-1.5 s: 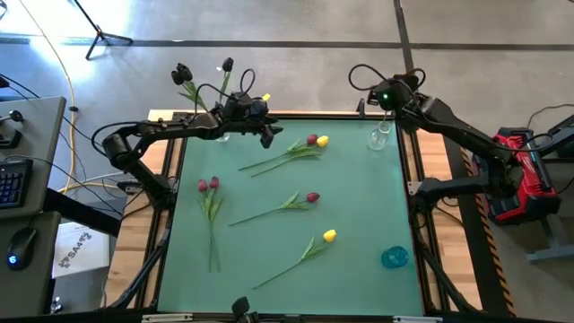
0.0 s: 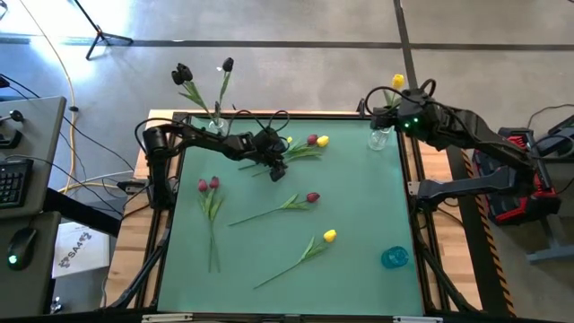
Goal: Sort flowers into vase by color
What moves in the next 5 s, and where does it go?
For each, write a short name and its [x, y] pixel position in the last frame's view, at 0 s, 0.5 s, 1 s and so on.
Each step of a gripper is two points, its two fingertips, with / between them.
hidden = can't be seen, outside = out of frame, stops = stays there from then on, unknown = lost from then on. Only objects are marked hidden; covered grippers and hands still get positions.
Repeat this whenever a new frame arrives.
yellow tulip: [294, 156] [294, 156] [291, 158] [313, 133] [320, 131] [325, 137] [336, 131] [373, 113] [400, 100] [401, 101] [394, 103]
robot's left gripper: [281, 161]/[285, 169] [283, 165]/[284, 169] [284, 163]/[284, 163] [306, 141]/[306, 141] [312, 144]/[312, 144] [313, 151]/[313, 151] [314, 148]/[314, 149] [301, 149]/[304, 154] stops
robot's right gripper: [374, 110]/[384, 110] [371, 116]/[379, 115] [361, 131]/[365, 129] [348, 134]/[355, 133] [339, 124]/[345, 120] [338, 121]/[343, 118] [342, 118]/[342, 117] [383, 96]/[383, 96] [411, 87]/[411, 87] [411, 88]/[412, 87] [407, 89]/[417, 88]

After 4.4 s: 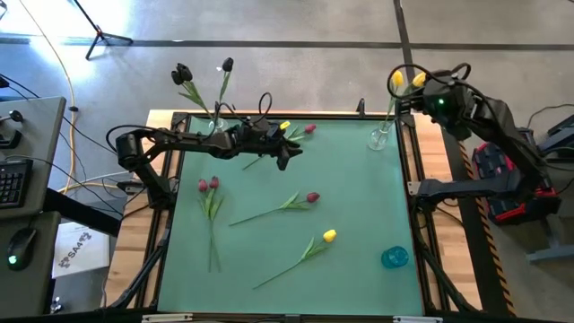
yellow tulip: [402, 100] [396, 103] [389, 105] stops
yellow tulip: [301, 257] [301, 257] [301, 257] [301, 257] [301, 257] [301, 257] [301, 257] [300, 260] [308, 253] [319, 236] [338, 191]
robot's left gripper: [300, 147]/[302, 152] [300, 147]/[302, 152] [304, 150]/[306, 155] [307, 191]/[307, 198] [312, 221]/[314, 227] [321, 238]/[323, 243] [317, 240]/[319, 246] [316, 244]/[318, 249] [318, 250]/[318, 251] [335, 226]/[335, 226] [348, 173]/[348, 173]
robot's right gripper: [413, 88]/[413, 88] [406, 91]/[414, 90] [409, 83]/[423, 82] [387, 120]/[397, 117] [367, 145]/[374, 139] [362, 169]/[368, 162] [363, 179]/[368, 170] [364, 181]/[369, 172] [366, 183]/[372, 174] [371, 184]/[377, 175] [377, 168]/[382, 161]

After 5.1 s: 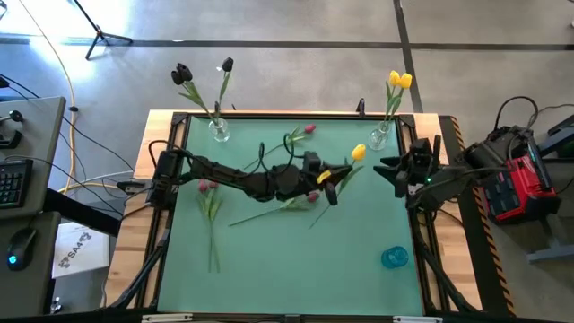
yellow tulip: [341, 183] [346, 171] [347, 174] [350, 175] [359, 151] [378, 120] [393, 104] [406, 93] [401, 97] [396, 104] [393, 116]
robot's left gripper: [351, 167]/[351, 167] [356, 156]/[356, 156] [357, 160]/[357, 160] [357, 160]/[357, 160] [346, 166]/[351, 171] [341, 156]/[344, 160] [333, 135]/[336, 139] stops
robot's right gripper: [375, 168]/[380, 161] [366, 157]/[373, 150] [356, 154]/[361, 150] [356, 153]/[356, 153] [363, 132]/[363, 132] [389, 100]/[389, 100] [409, 82]/[409, 81] [418, 71]/[418, 71] [416, 78]/[416, 78] [400, 83]/[407, 81] [398, 83]/[413, 80]

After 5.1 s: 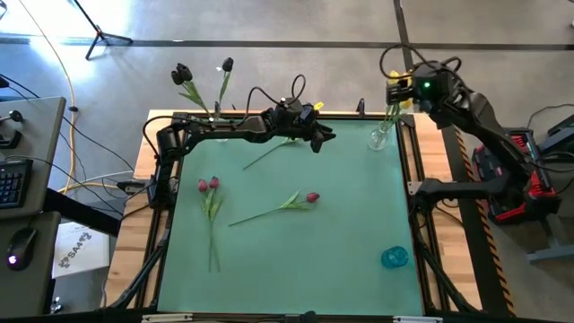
robot's left gripper: [332, 131]/[335, 135] [328, 127]/[331, 132] [329, 130]/[333, 134] [331, 134]/[334, 138] [332, 140]/[336, 144] [327, 146]/[331, 150] [317, 150]/[321, 155] [302, 141]/[306, 146] [298, 140]/[302, 145] [294, 138]/[298, 144] [282, 147]/[286, 152]
robot's right gripper: [400, 80]/[415, 77] [373, 112]/[383, 108] [346, 143]/[353, 137] [345, 150]/[351, 144] [344, 158]/[349, 151] [336, 165]/[341, 157] [338, 171]/[344, 163] [336, 185]/[342, 179] stops

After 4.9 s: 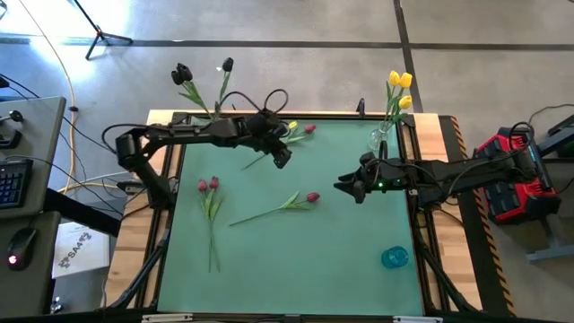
red tulip: [284, 145] [284, 145] [284, 145] [283, 144] [281, 143] [279, 142] [287, 143] [314, 139] [334, 135] [337, 142] [340, 150]
robot's left gripper: [286, 147]/[291, 152] [286, 155]/[290, 160] [290, 144]/[294, 149] [282, 137]/[286, 142] [272, 142]/[275, 145] [268, 146]/[268, 146] [270, 148]/[270, 148] [305, 146]/[305, 146] [330, 145]/[330, 145] [334, 155]/[334, 155] [332, 158]/[332, 158]
robot's right gripper: [334, 185]/[339, 179] [334, 172]/[339, 166] [334, 167]/[338, 163] [335, 167]/[341, 164] [335, 169]/[341, 167] [335, 173]/[340, 170] [334, 177]/[339, 175] [344, 164]/[347, 164] [347, 147]/[348, 145] [336, 151]/[337, 148] [336, 152]/[336, 151]

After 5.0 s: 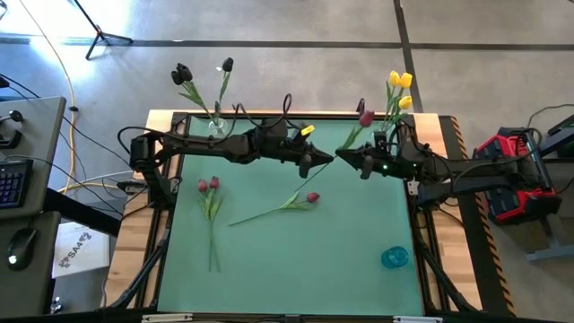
red tulip: [340, 150] [355, 163] [380, 195] [391, 202] [394, 215] [396, 233] [394, 243] stops
red tulip: [281, 207] [281, 207] [281, 207] [281, 207] [281, 207] [281, 207] [281, 207] [281, 207] [281, 207] [285, 207] [321, 186]
robot's left gripper: [332, 158]/[332, 158] [320, 163]/[322, 167] [318, 165]/[321, 169] [319, 173]/[323, 176] [319, 182]/[323, 186] [318, 174]/[322, 178] [293, 176]/[297, 181] [281, 194]/[284, 199] [275, 204]/[278, 210] [273, 211]/[274, 211] [315, 191]/[315, 191]
robot's right gripper: [336, 152]/[336, 151] [353, 165]/[353, 165] [378, 195]/[378, 195] [393, 213]/[393, 213] [393, 212]/[393, 212] [406, 240]/[406, 238] [428, 256]/[429, 250] [421, 242]/[418, 236] [415, 241]/[413, 234] [411, 240]/[410, 233] [400, 203]/[398, 196]

